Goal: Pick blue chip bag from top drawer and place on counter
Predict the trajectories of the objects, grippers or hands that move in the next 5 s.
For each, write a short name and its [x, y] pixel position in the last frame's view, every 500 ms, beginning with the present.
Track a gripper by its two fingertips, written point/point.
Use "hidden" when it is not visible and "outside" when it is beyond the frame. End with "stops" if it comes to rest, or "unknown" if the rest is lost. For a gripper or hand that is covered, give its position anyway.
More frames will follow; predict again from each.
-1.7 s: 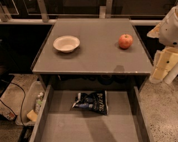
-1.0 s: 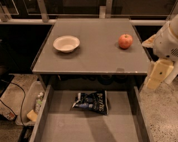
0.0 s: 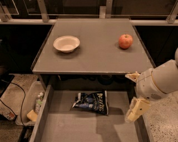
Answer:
robot gripper: [125, 76]/[127, 121] [122, 82]/[119, 124] [119, 89]/[112, 127] [117, 91]/[108, 126] [117, 91]/[108, 127] [107, 91]/[98, 124] [101, 91]/[92, 122] [98, 91]/[88, 119] [95, 95]/[89, 114] [94, 98]/[91, 110] [99, 96]/[96, 109]

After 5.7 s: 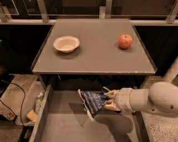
blue chip bag: [98, 103] [98, 85] [99, 67] [99, 55] [98, 53] [96, 43] [97, 39] [97, 42] [96, 44] [96, 45] [96, 47]
robot gripper: [104, 94]/[103, 106] [106, 76]/[104, 89] [107, 57]/[105, 71] [108, 45]/[106, 60] [107, 44]/[104, 58] [106, 36]/[101, 49] [106, 34]/[100, 44] [106, 37]/[100, 46] [105, 39]/[99, 48] [104, 39]/[98, 48] [102, 39]/[95, 49]

